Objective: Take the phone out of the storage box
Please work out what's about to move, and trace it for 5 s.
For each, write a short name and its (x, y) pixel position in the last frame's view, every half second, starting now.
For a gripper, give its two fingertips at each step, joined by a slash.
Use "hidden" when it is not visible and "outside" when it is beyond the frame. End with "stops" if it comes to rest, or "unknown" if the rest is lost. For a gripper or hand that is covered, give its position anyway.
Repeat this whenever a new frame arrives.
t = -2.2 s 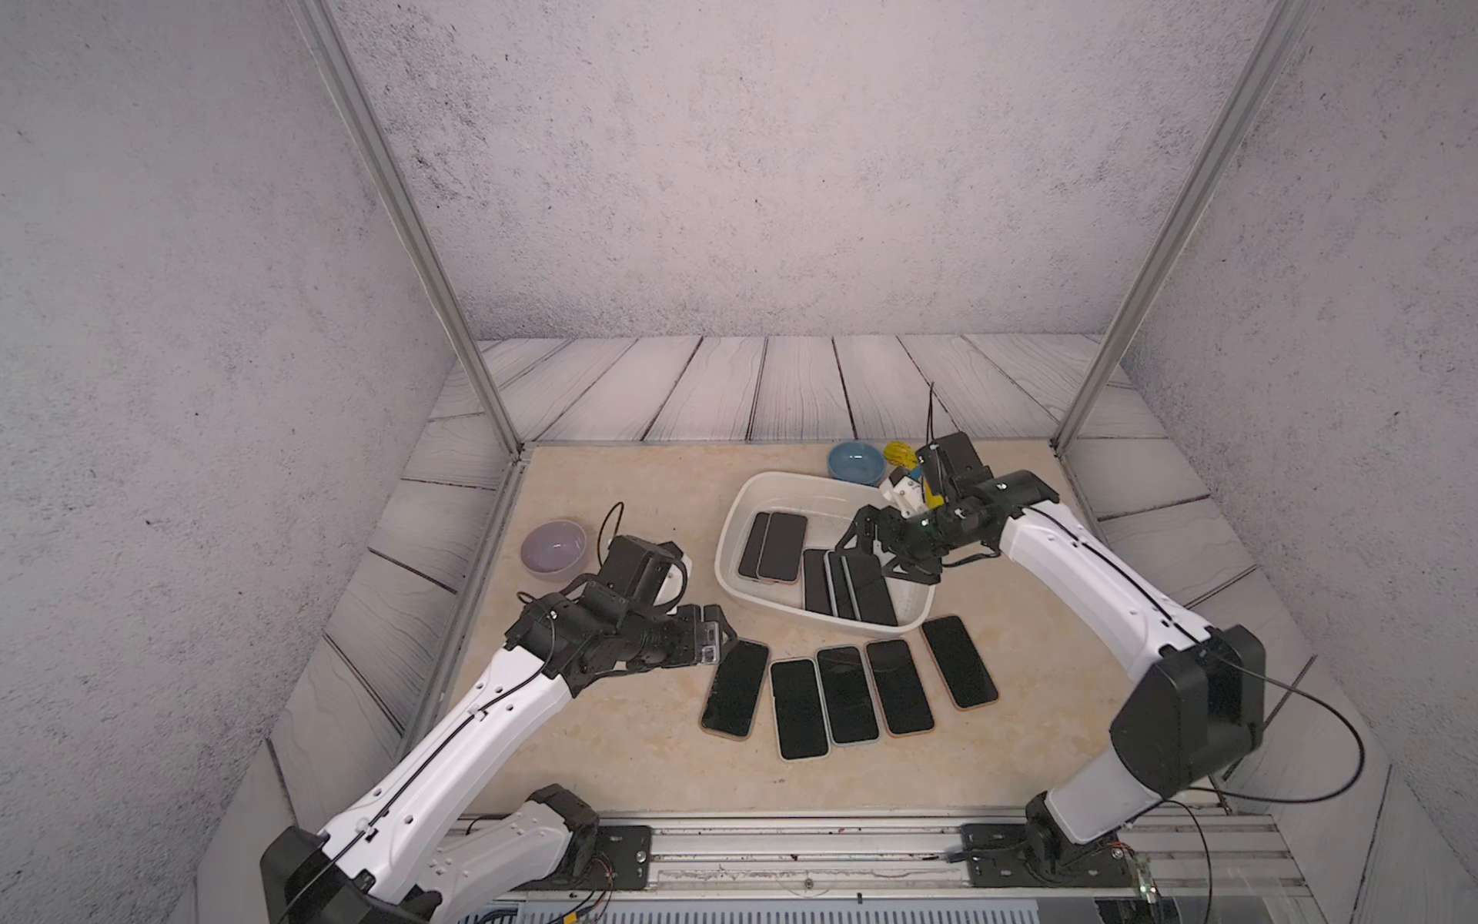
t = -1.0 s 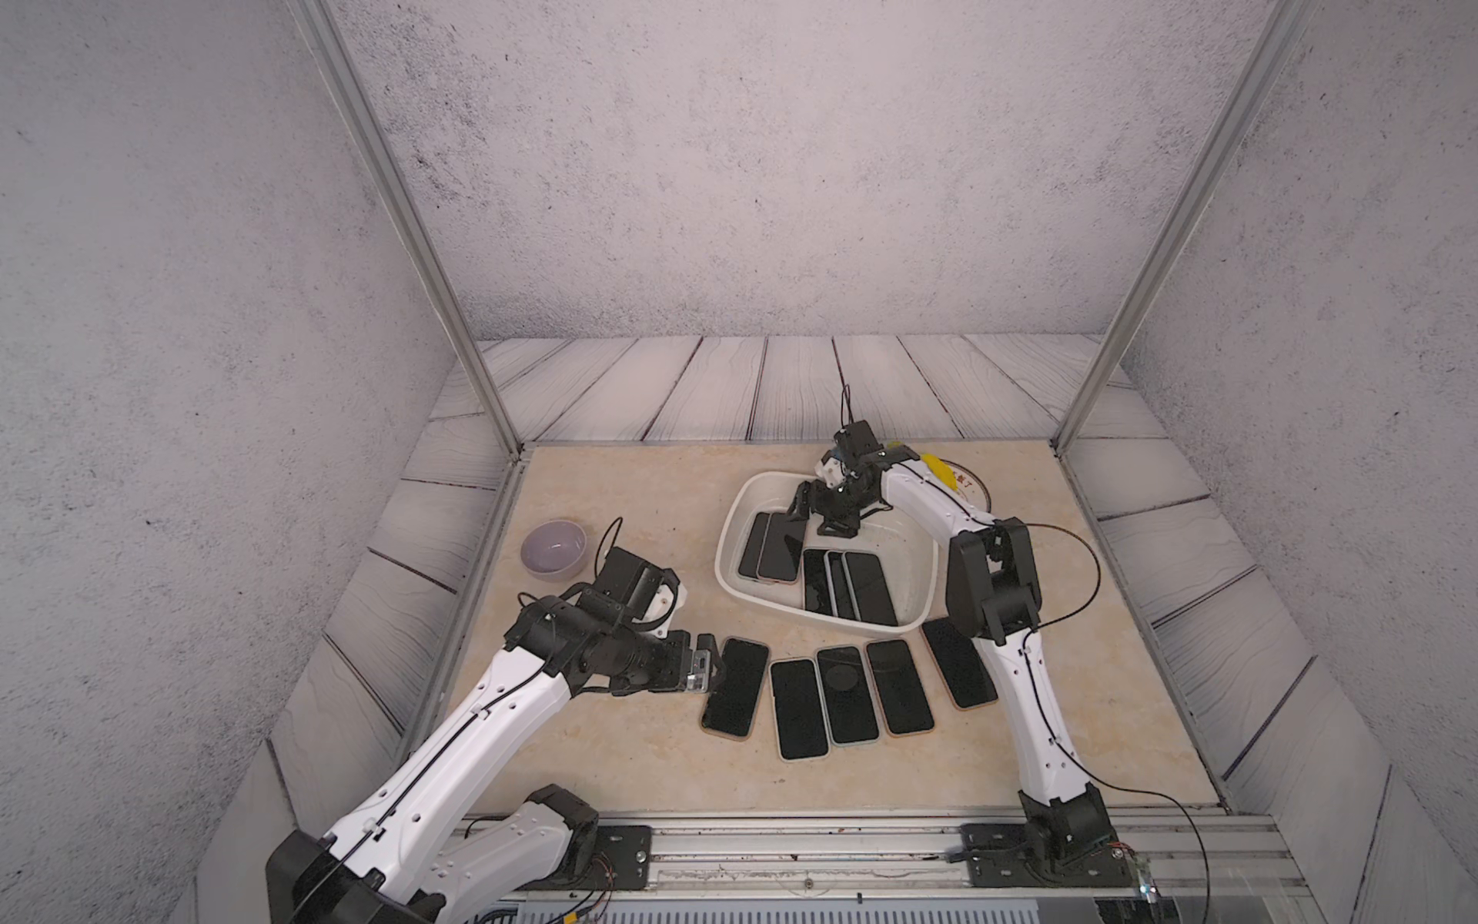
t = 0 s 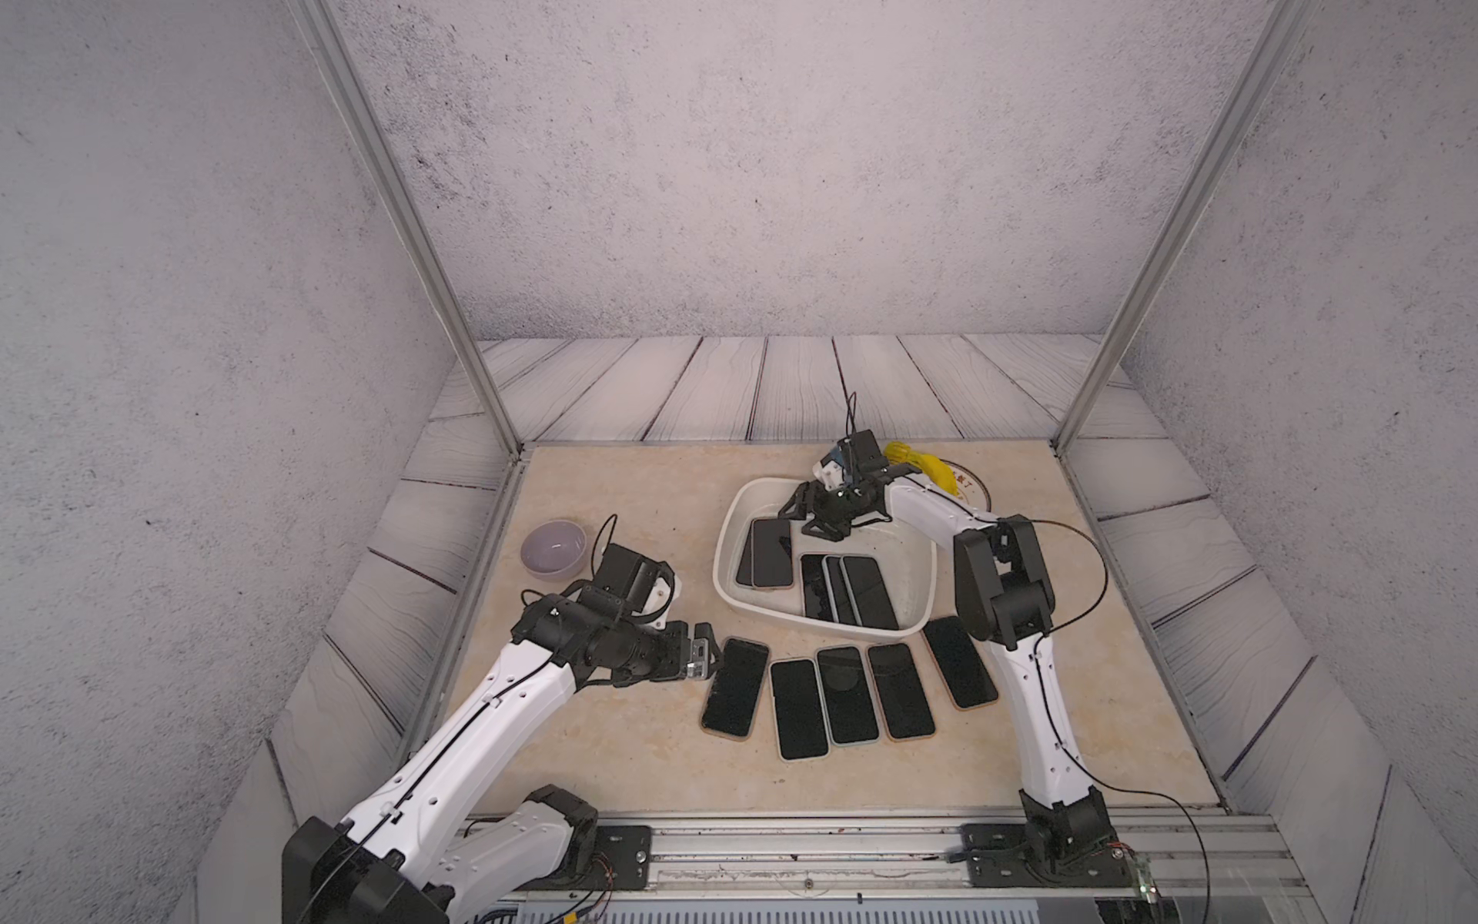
black phone with pink edge: (771, 552) (767, 553) (757, 556) (742, 550) stops
robot's right gripper: (776, 517)/(799, 532) (761, 553)/(782, 562) (757, 557)/(776, 568) (751, 553)/(762, 563) (740, 536)/(747, 547) (723, 522)/(730, 532) (727, 541)/(745, 555) (754, 520)/(785, 530) (833, 578)/(887, 578) (818, 579)/(868, 580) (814, 579)/(861, 585)

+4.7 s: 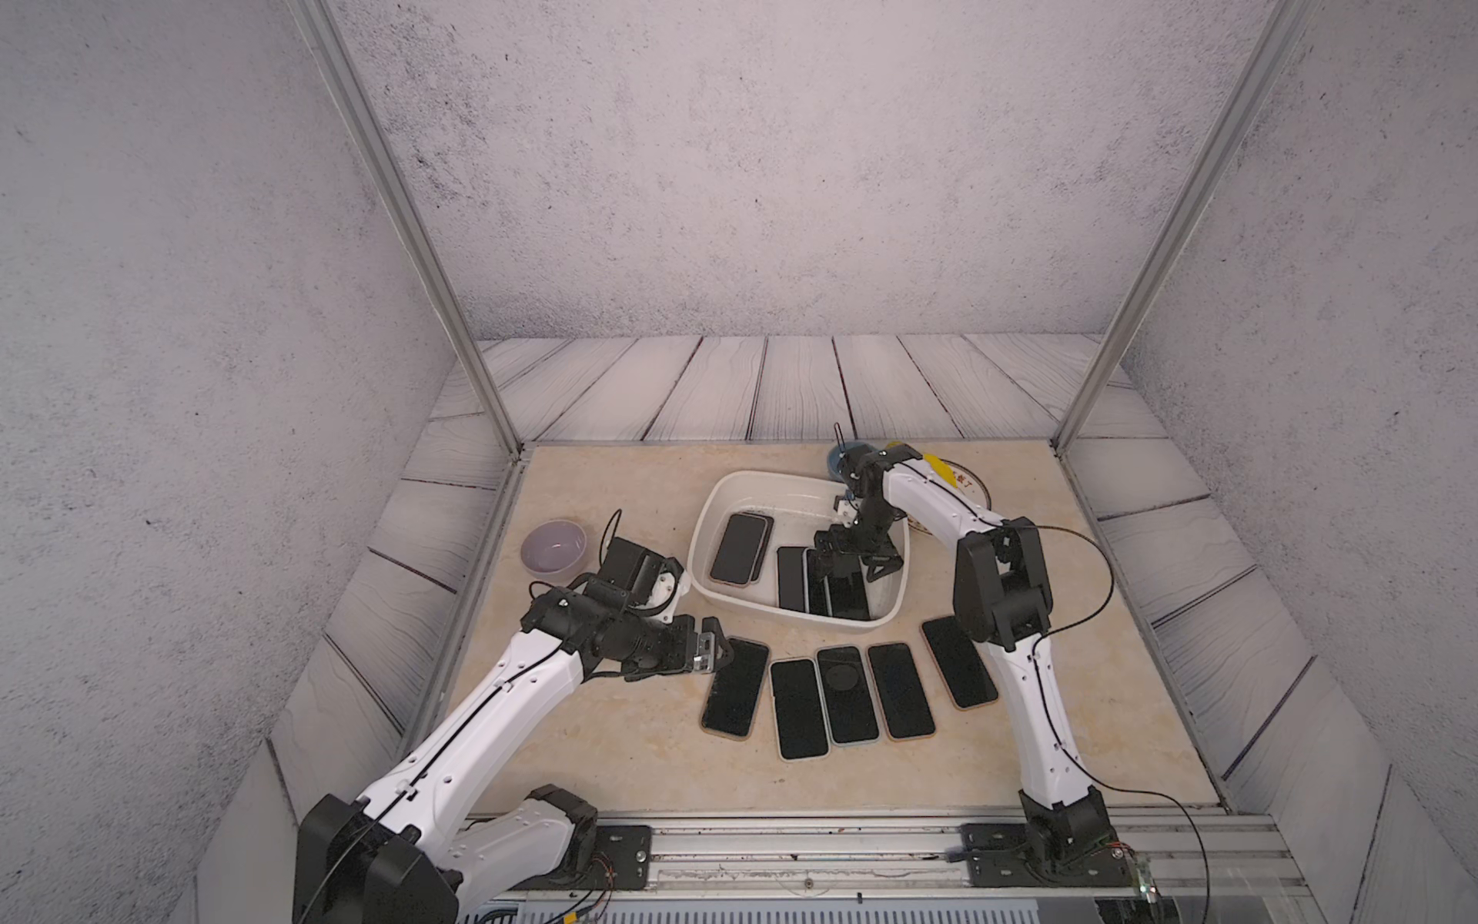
black phone with light edge: (845, 584) (840, 584) (831, 582) (831, 582) (831, 577) (825, 539) (814, 535) (797, 553) (728, 596) (674, 663) (685, 665)
robot's left gripper: (675, 663)/(730, 656) (671, 665)/(727, 658) (671, 666)/(727, 659) (668, 668)/(725, 662) (684, 654)/(738, 647) (725, 582)/(773, 578) (776, 556)/(820, 556) (803, 555)/(808, 555) (722, 617)/(727, 617) (669, 680)/(675, 680) (683, 678)/(689, 678)
robot's right gripper: (819, 578)/(868, 581) (815, 579)/(858, 588) (804, 586)/(849, 590) (807, 588)/(848, 590) (807, 571)/(846, 573) (802, 523)/(840, 531) (796, 515)/(833, 529) (782, 527)/(818, 541) (803, 498)/(849, 514) (819, 536)/(866, 553) (820, 533)/(867, 549)

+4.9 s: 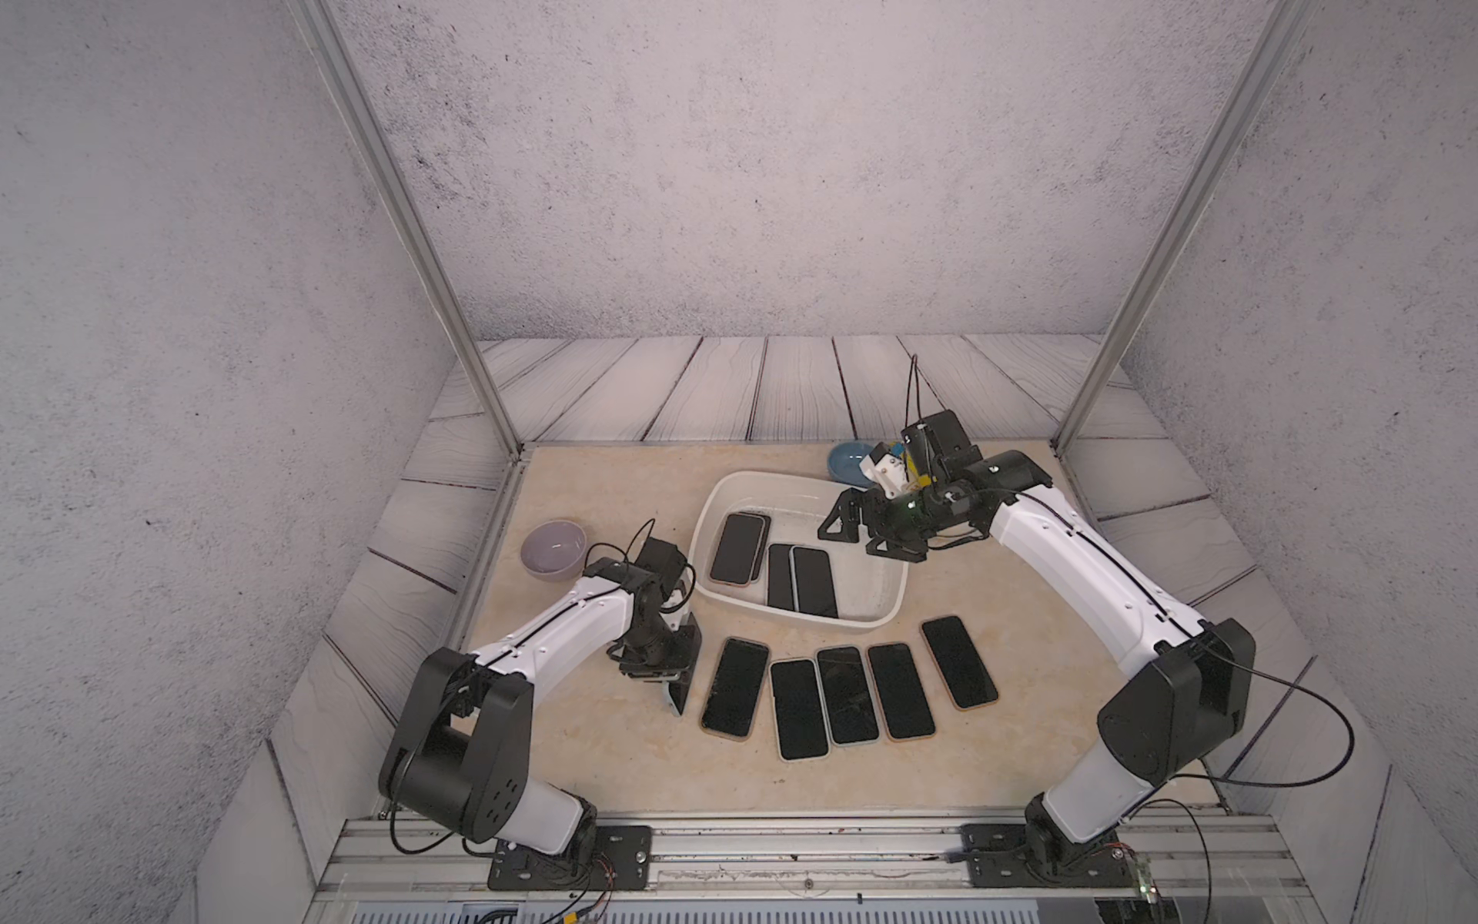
black phone with light edge: (815, 580) (815, 580) (815, 580) (815, 580) (815, 580) (818, 571) (821, 559) (879, 533) (992, 584) (1014, 621) (1005, 628)
robot's left gripper: (680, 680)/(686, 680) (694, 679)/(699, 679) (669, 680)/(703, 679) (652, 655)/(707, 650) (660, 664)/(715, 653) (658, 669)/(714, 657) (660, 669)/(715, 657) (674, 655)/(726, 642) (688, 640)/(738, 630) stops
robot's right gripper: (820, 533)/(867, 549) (818, 540)/(866, 555) (809, 575)/(860, 585) (792, 577)/(842, 577) (789, 583)/(838, 581) (792, 587)/(832, 583) (795, 566)/(836, 561) (856, 513)/(901, 509) (974, 578)/(1021, 561) (987, 629)/(1029, 609) (972, 633)/(1024, 612)

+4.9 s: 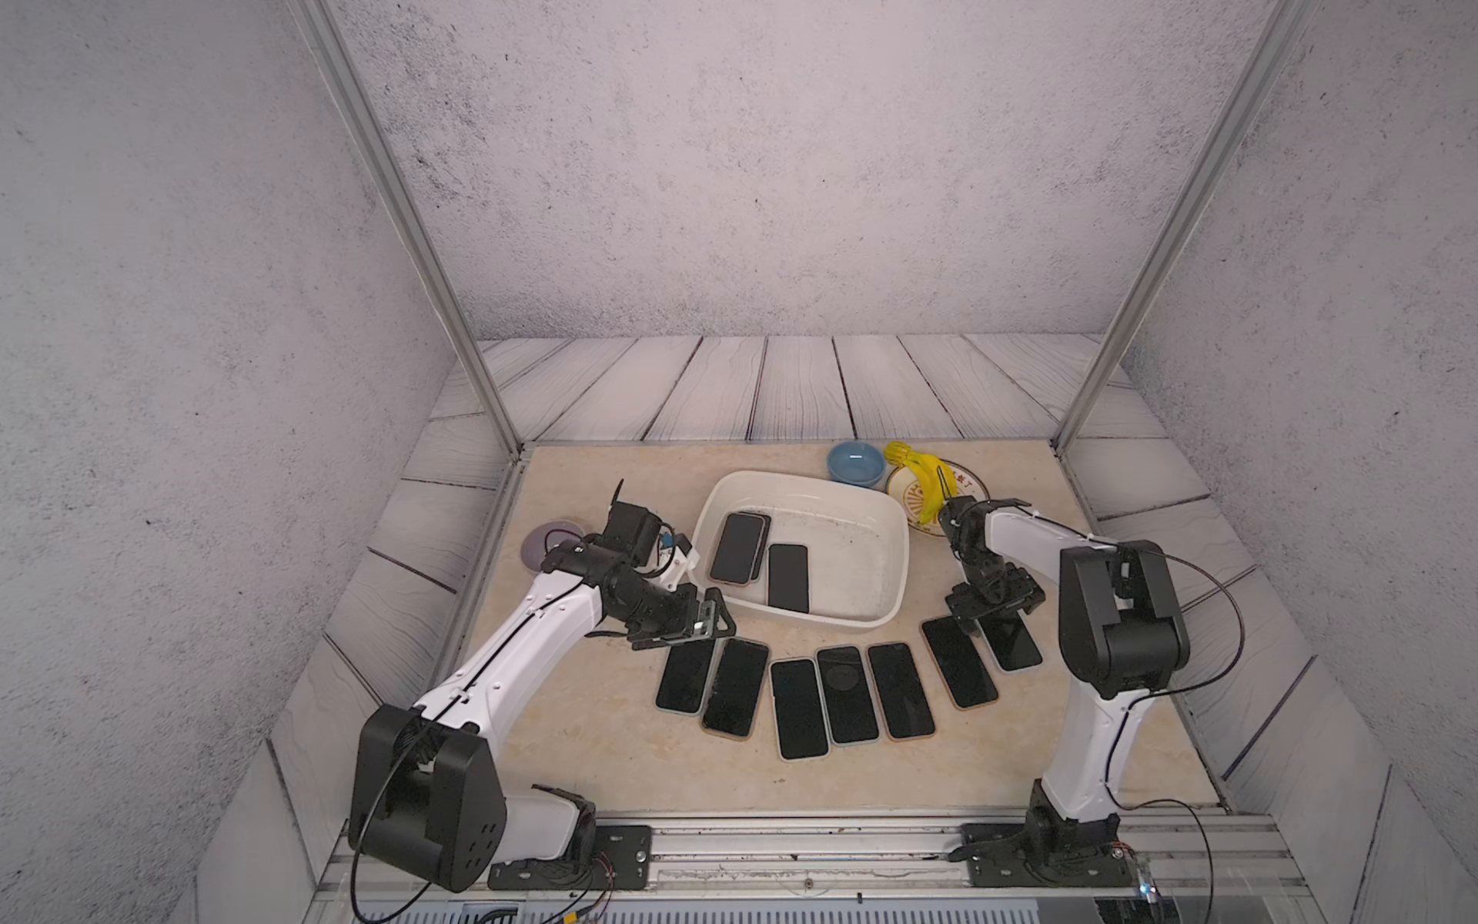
black phone: (787, 577) (787, 577) (787, 577) (787, 577) (787, 577) (791, 578) (836, 582) stops
robot's left gripper: (683, 640)/(734, 631) (678, 636)/(730, 627) (684, 589)/(737, 583) (658, 636)/(714, 627) (652, 650)/(709, 639) stops
robot's right gripper: (976, 634)/(1025, 613) (953, 575)/(1015, 570) (834, 536)/(884, 545) (767, 566)/(818, 562) (760, 575)/(811, 570) (765, 577)/(815, 570) (816, 576)/(863, 572) (804, 576)/(853, 570) (803, 594)/(851, 583) stops

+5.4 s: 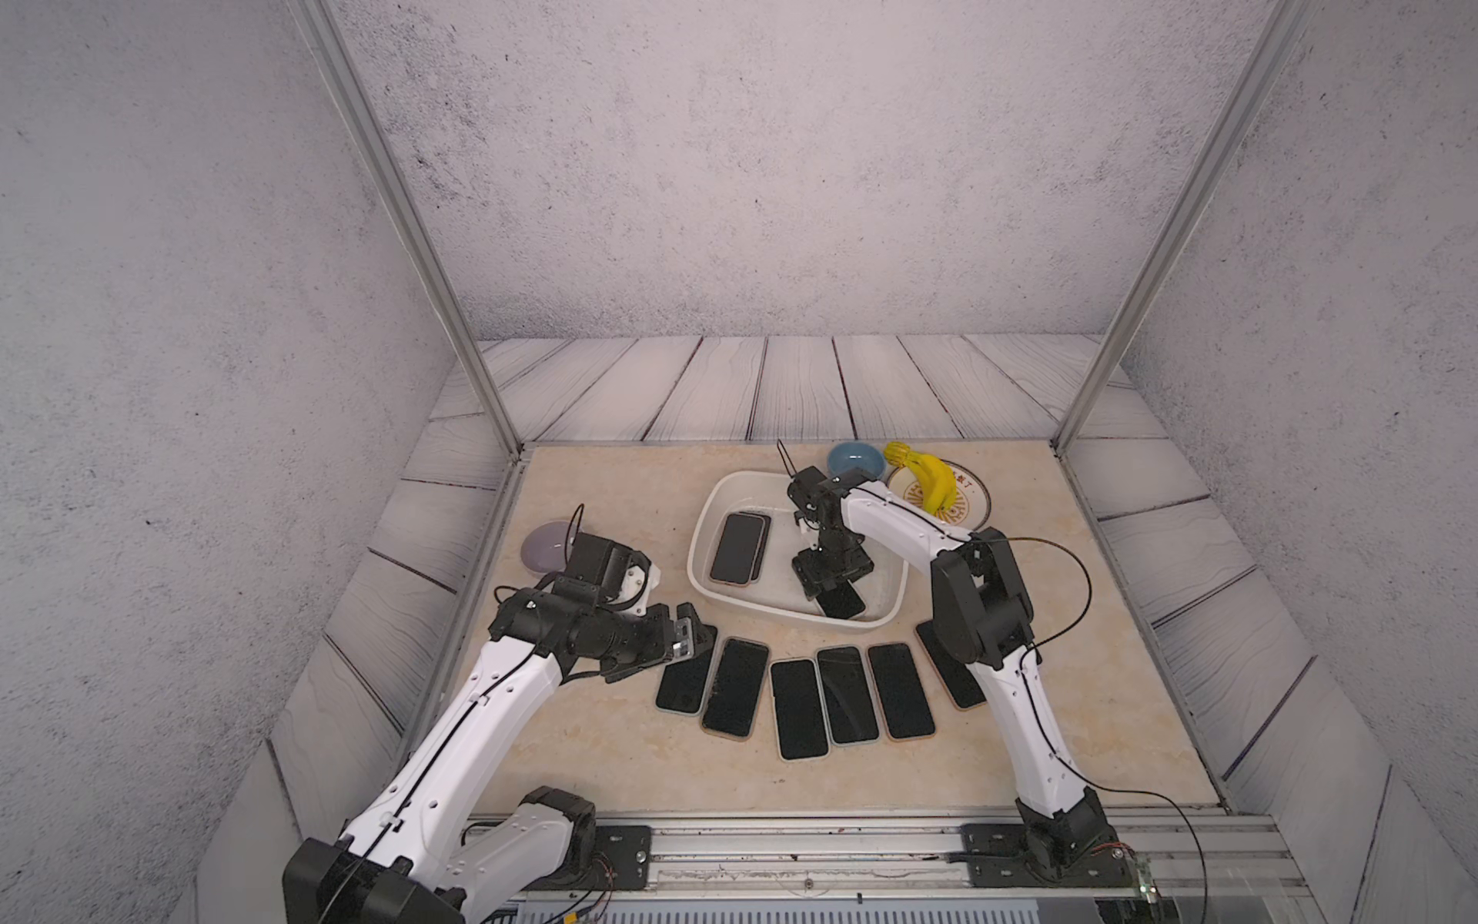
black phone: (834, 587) (836, 545) (998, 571) (1053, 584) (1058, 601) (1051, 605) (1029, 608) (1007, 611) (980, 627) (971, 632) (970, 633)
black phone with light edge: (1005, 628) (1005, 628) (1005, 628) (1005, 628) (1005, 628) (1005, 628) (983, 630) (962, 631) (934, 645) (925, 651) (924, 651)
black phone with light edge: (686, 665) (686, 665) (686, 665) (686, 665) (686, 665) (686, 665) (686, 665) (678, 667) (647, 669) (635, 670) (633, 670)
black phone in clear case: (734, 688) (734, 688) (734, 688) (734, 688) (734, 688) (734, 688) (734, 688) (725, 690) (693, 694) (681, 697) (679, 698)
black phone: (799, 707) (799, 707) (799, 707) (799, 707) (799, 707) (799, 707) (798, 708) (789, 711) (750, 715) (737, 718) (734, 718)
black phone with light edge: (847, 695) (847, 695) (847, 695) (847, 695) (847, 695) (847, 695) (846, 695) (838, 695) (802, 703) (788, 706) (785, 707)
black phone: (901, 688) (901, 688) (901, 688) (901, 688) (901, 688) (901, 688) (898, 688) (887, 690) (851, 702) (838, 706) (836, 707)
black phone: (956, 661) (956, 661) (956, 661) (956, 661) (956, 661) (956, 661) (942, 661) (925, 661) (894, 675) (882, 681) (880, 681)
robot's left gripper: (655, 660)/(710, 642) (660, 654)/(714, 636) (678, 638)/(729, 618) (690, 631)/(737, 612) (692, 631)/(739, 612) (691, 629)/(737, 610) (684, 632)/(732, 614) (679, 635)/(729, 617) (678, 634)/(727, 616) (671, 637)/(722, 620) (664, 595)/(719, 586)
robot's right gripper: (810, 596)/(847, 581) (812, 546)/(852, 535) (968, 562)/(1018, 564) (1030, 586)/(1081, 586) (1037, 606)/(1085, 604) (1025, 611)/(1073, 609) (992, 614)/(1039, 612) (980, 615)/(1026, 617) (954, 632)/(1000, 636) (941, 637)/(995, 642) (937, 554)/(995, 565)

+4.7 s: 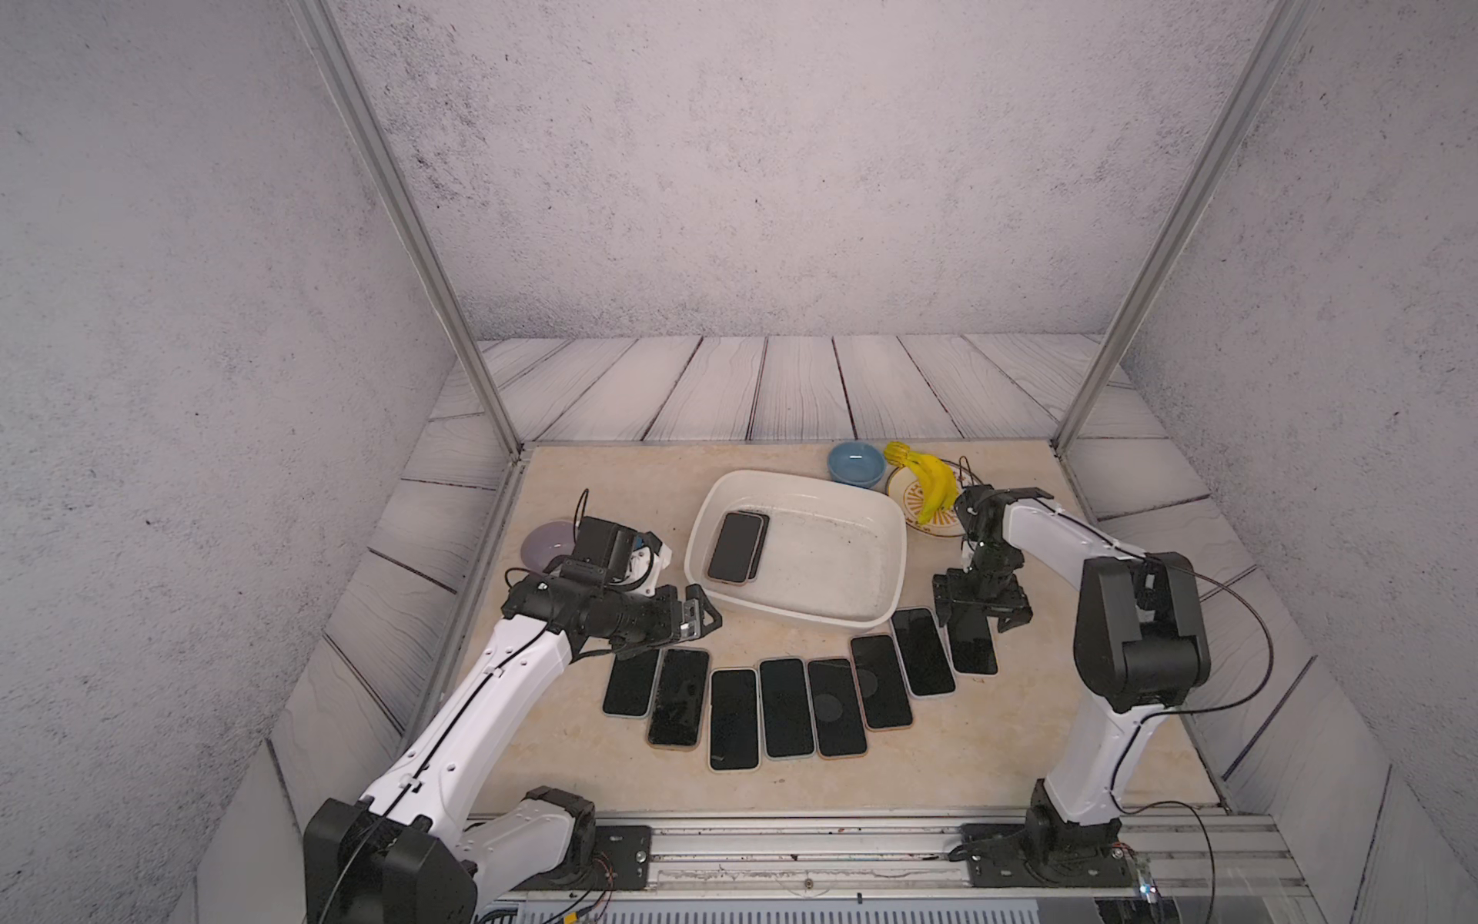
robot's left gripper: (668, 636)/(720, 621) (666, 573)/(723, 570) (679, 545)/(735, 552) (697, 547)/(748, 559) (708, 547)/(757, 564) (705, 549)/(752, 568) (716, 558)/(757, 573) (728, 560)/(756, 569) (732, 547)/(770, 555) (715, 546)/(756, 558) (715, 546)/(757, 557)
robot's right gripper: (941, 624)/(999, 630) (927, 528)/(979, 543) (891, 522)/(938, 539) (876, 538)/(924, 551) stops

